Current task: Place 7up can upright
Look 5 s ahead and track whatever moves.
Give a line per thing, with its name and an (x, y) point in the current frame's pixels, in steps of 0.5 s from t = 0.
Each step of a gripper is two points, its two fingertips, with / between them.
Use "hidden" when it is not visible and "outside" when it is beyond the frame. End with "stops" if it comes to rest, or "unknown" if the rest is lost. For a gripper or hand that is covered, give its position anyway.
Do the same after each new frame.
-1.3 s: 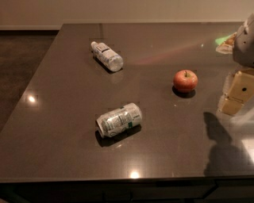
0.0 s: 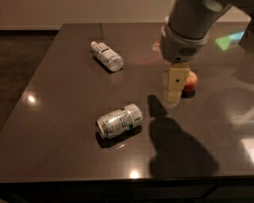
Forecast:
silver and green 7up can: (119, 121) (120, 122) (121, 123) (121, 123) (121, 124) (121, 123) (119, 121) (124, 101) (127, 86) (124, 82) (118, 82)
robot gripper with tan fingers: (171, 105)/(154, 48) (160, 121)/(136, 67) (152, 134)/(122, 81) (145, 142)/(114, 89) (139, 149)/(107, 96) (127, 142)/(113, 108) (123, 135)/(115, 113) (125, 115)/(119, 93) (125, 100)/(122, 78) (118, 95)/(117, 73) (111, 95)/(111, 73)

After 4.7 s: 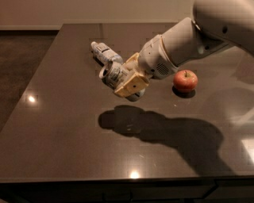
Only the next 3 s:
silver and green 7up can: (123, 81) (115, 85) (111, 89) (109, 91) stops
robot gripper with tan fingers: (116, 94)/(115, 72) (108, 97)/(109, 75) (102, 99)/(105, 79) (100, 100)/(104, 81) (100, 100)/(106, 83) (101, 100)/(107, 83) (100, 100)/(109, 80)

